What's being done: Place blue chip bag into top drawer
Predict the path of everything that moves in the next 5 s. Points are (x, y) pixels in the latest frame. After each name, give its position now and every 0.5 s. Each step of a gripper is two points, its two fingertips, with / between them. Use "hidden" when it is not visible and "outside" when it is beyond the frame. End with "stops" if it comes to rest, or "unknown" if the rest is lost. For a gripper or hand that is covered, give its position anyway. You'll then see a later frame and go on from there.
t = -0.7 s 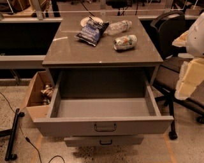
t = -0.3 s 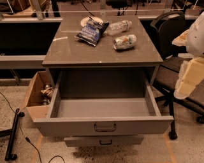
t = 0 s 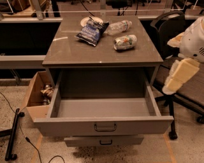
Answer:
white bowl: (92, 23) (92, 23) (92, 23) (92, 23) (92, 23) (92, 23) (92, 23) (92, 23) (92, 23) (90, 23) (88, 23)
robot gripper: (166, 91)/(168, 43) (140, 76)/(150, 42) (125, 61)/(138, 39) (118, 51)/(131, 36) (116, 50)/(129, 36) (103, 42)/(114, 30) (90, 36)/(102, 25) (82, 34)/(94, 23) (79, 35)/(91, 23) (82, 38)/(92, 28) (84, 39)/(88, 34)

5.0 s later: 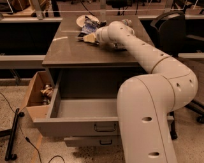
blue chip bag: (91, 30) (97, 29) (99, 32) (99, 37) (100, 47) (101, 61) (102, 80) (102, 86) (101, 95) stops
robot gripper: (84, 39)/(88, 34) (92, 36)/(95, 33) (96, 39)/(98, 36) (97, 46)/(99, 42) (98, 56)/(100, 52) (98, 71)/(101, 66) (98, 88)/(101, 84) (98, 91)/(101, 86) (95, 91)/(99, 83) (95, 89)/(103, 79) (112, 84)/(120, 78)

